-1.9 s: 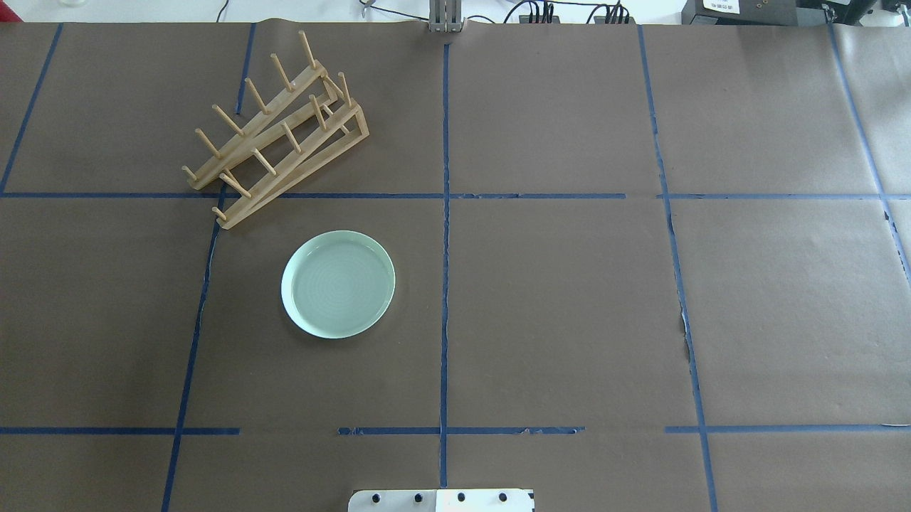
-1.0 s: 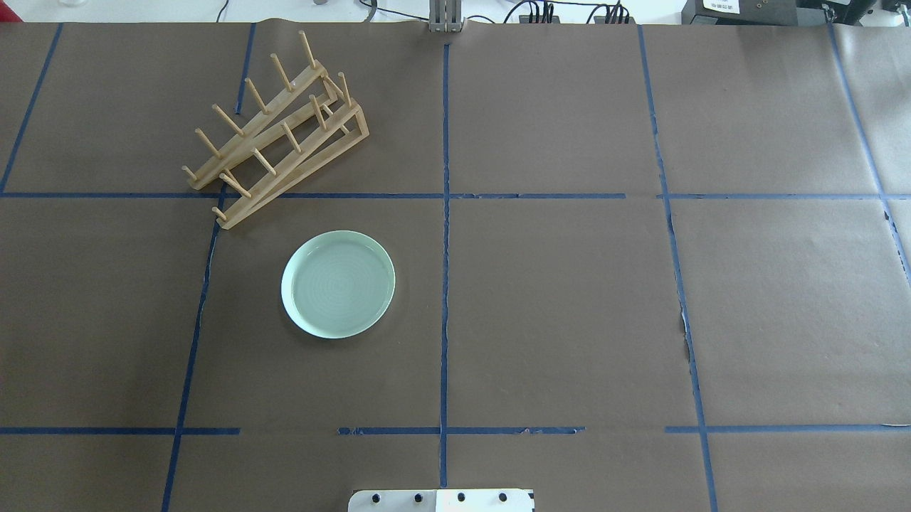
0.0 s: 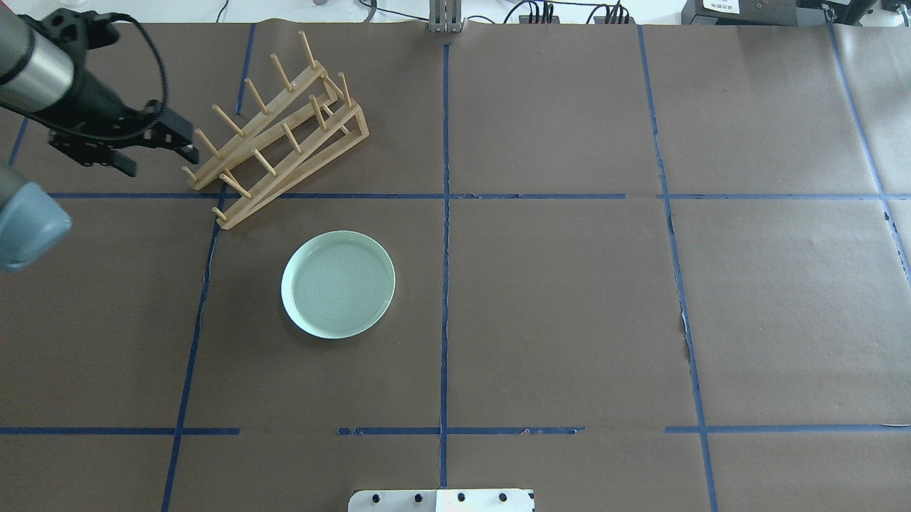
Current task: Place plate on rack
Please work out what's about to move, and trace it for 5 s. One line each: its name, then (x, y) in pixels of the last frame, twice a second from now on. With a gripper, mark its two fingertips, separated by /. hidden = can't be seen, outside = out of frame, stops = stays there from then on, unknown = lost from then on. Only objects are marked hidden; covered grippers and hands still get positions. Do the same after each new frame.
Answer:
pale green plate: (337, 284) (337, 284) (337, 284) (337, 284) (337, 284) (337, 284) (339, 245) (322, 167) (295, 76) (274, 6) (275, 7)
robot's left gripper: (134, 170)/(192, 160) (303, 223)/(358, 213) (353, 257)/(404, 252) (360, 278)/(405, 275) (370, 286)/(402, 284) (383, 291)/(390, 291) (390, 243)/(392, 243) (369, 89)/(370, 88) outside outside outside

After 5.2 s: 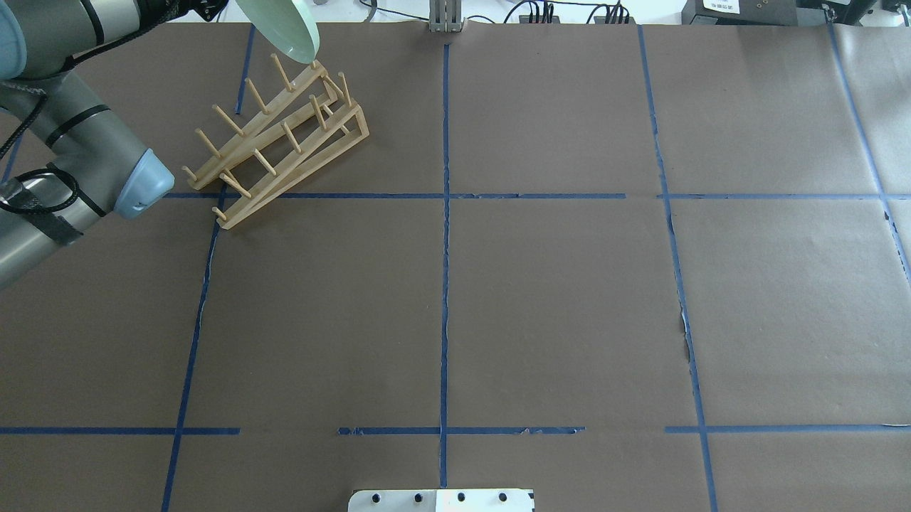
pale green plate: (276, 7) (294, 33) (302, 50) (306, 58) (310, 65) stops
robot's left gripper: outside outside (301, 3)/(301, 2) (304, 18)/(304, 16) (308, 27)/(309, 24) (287, 33)/outside (178, 36)/(216, 3) outside/(7, 82) outside outside outside

